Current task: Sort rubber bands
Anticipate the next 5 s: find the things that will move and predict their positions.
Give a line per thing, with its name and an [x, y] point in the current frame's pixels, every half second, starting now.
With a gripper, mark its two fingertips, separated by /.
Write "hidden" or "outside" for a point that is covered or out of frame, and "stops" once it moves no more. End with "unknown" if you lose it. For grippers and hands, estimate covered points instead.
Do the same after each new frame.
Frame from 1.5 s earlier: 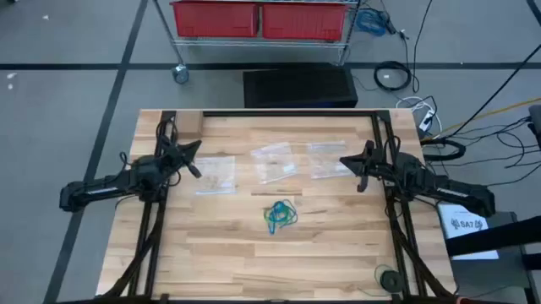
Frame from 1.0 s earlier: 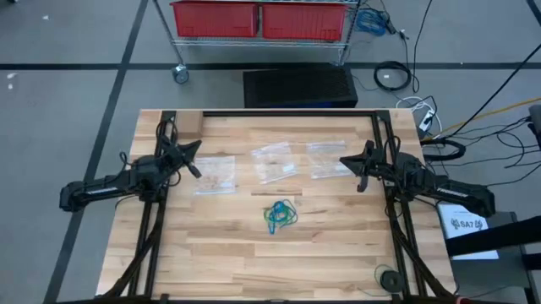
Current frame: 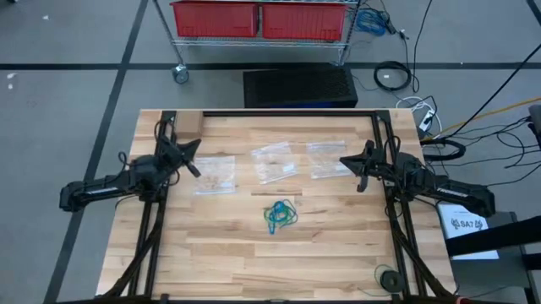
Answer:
clear plastic zip bag: [215, 175] [215, 175] [215, 175] [215, 175] [215, 175] [215, 175] [227, 175] [247, 176] [266, 172] [269, 168] [271, 165]
robot's left gripper: [203, 142]/[203, 142] [208, 148]/[208, 148] [225, 174]/[225, 174] [226, 196]/[226, 197] [216, 192]/[216, 193] [215, 189]/[216, 193] [227, 189]/[227, 189] [245, 181]/[245, 181] [258, 174]/[258, 174] [260, 163]/[260, 163] [263, 164]/[263, 164]
robot's right gripper: [339, 159]/[339, 159] [339, 159]/[339, 159] [339, 159]/[339, 159] [339, 159]/[339, 159] [339, 159]/[339, 159] [339, 158]/[339, 158] [342, 154]/[342, 154] [344, 149]/[344, 149] [326, 167]/[326, 160] [292, 164]/[293, 156] [273, 163]/[274, 155]

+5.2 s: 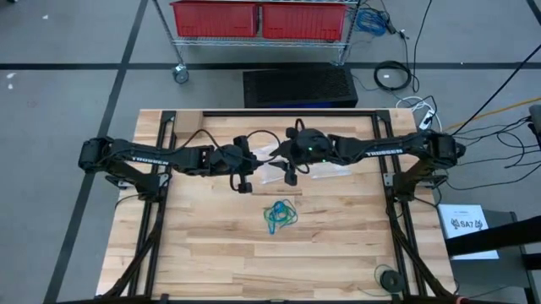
robot's left gripper: [263, 163]/[263, 163] [257, 150]/[257, 150] [247, 147]/[247, 147] [241, 149]/[241, 149] [248, 151]/[248, 159] [256, 154]/[256, 162] [256, 158]/[256, 158] [258, 162]/[258, 162] stops
robot's right gripper: [269, 163]/[270, 156] [270, 158]/[270, 158] [275, 148]/[275, 148] [291, 151]/[291, 151] [290, 156]/[290, 156] [287, 160]/[287, 160] [287, 162]/[287, 162] [291, 149]/[293, 144] [286, 160]/[288, 152] [298, 166]/[301, 155] [284, 174]/[287, 160]

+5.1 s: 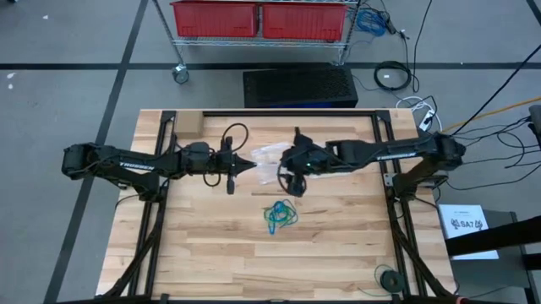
robot's left gripper: [256, 165]/[256, 165] [256, 166]/[256, 166] [256, 166]/[256, 166] [256, 166]/[256, 166] [256, 166]/[256, 166] [256, 167]/[256, 169] [266, 169]/[266, 177] [267, 173]/[267, 174] [266, 171]/[266, 171] [263, 167]/[263, 167] [262, 167]/[262, 167]
robot's right gripper: [278, 174]/[280, 161] [259, 175]/[260, 164] [260, 168]/[260, 164] [260, 164]/[260, 163] [270, 165]/[270, 165] [275, 167]/[275, 167] [273, 171]/[273, 171] [273, 172]/[273, 171] [280, 172]/[280, 171] [292, 173]/[292, 173] [301, 175]/[301, 175]

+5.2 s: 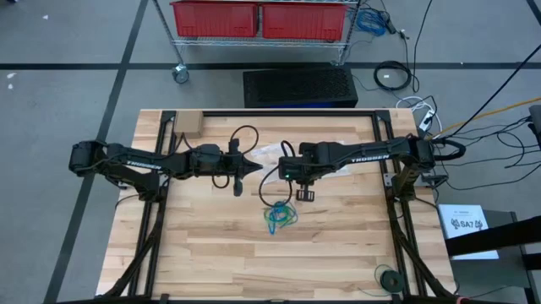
robot's right gripper: [301, 176]/[301, 175] [286, 171]/[286, 167] [278, 168]/[278, 168] [275, 166]/[275, 166] [275, 170]/[275, 170] [278, 164]/[278, 164] [276, 168]/[276, 168] [274, 174]/[274, 174] [266, 173]/[266, 173] [263, 181]/[265, 172] [278, 176]/[278, 175]

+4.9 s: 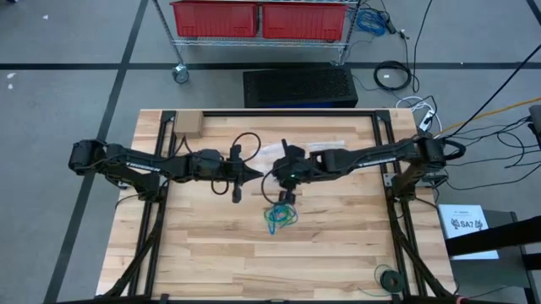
robot's left gripper: [263, 175]/[263, 175] [266, 175]/[266, 175] [267, 174]/[267, 174] [267, 175]/[267, 175] [266, 174]/[266, 174] [266, 174]/[266, 174] [260, 166]/[260, 166] stops
robot's right gripper: [276, 179]/[276, 175] [271, 179]/[271, 179] [265, 178]/[265, 177] [265, 189]/[268, 176] [271, 187]/[273, 172] [277, 182]/[278, 166] [290, 219]/[289, 208] [284, 211]/[285, 202] [285, 213]/[287, 205] [285, 210]/[286, 209] [284, 208]/[284, 208]

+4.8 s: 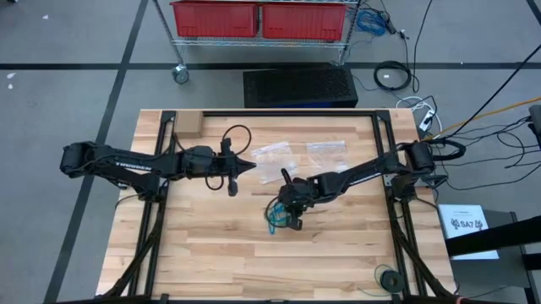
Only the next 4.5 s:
green rubber band: [286, 212] [282, 199] [278, 186] [277, 182] [278, 183] [278, 182] [277, 182] hidden hidden hidden
robot's left gripper: [256, 165]/[256, 165] [256, 165]/[256, 165] [256, 170]/[256, 170] [257, 175]/[257, 175] stops
robot's right gripper: [285, 210]/[285, 210] [283, 204]/[283, 204] [276, 184]/[276, 184] [273, 180]/[273, 180] [275, 179]/[275, 179] [276, 180]/[276, 180] [275, 177]/[275, 177] [275, 178]/[275, 173] [270, 174]/[271, 165] [285, 176]/[285, 176]

